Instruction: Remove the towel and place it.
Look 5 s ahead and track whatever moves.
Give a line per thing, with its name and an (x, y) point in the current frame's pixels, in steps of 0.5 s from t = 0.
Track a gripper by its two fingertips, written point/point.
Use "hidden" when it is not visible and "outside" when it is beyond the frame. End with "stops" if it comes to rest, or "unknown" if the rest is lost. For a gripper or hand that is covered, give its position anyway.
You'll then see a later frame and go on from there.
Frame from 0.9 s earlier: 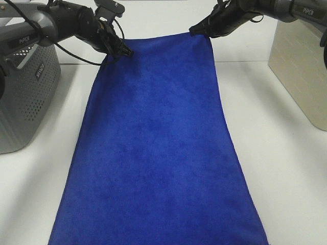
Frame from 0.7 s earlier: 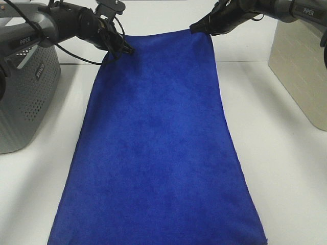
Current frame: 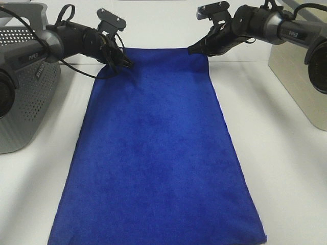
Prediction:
left gripper: (131, 67)/(133, 65) (131, 67)/(133, 64) (111, 60)/(124, 56) (59, 8)/(92, 16) outside outside outside outside outside outside outside
right gripper: (188, 50)/(190, 53) (189, 49)/(200, 56) (196, 41)/(201, 54) (241, 3)/(246, 7) outside outside outside outside outside outside outside

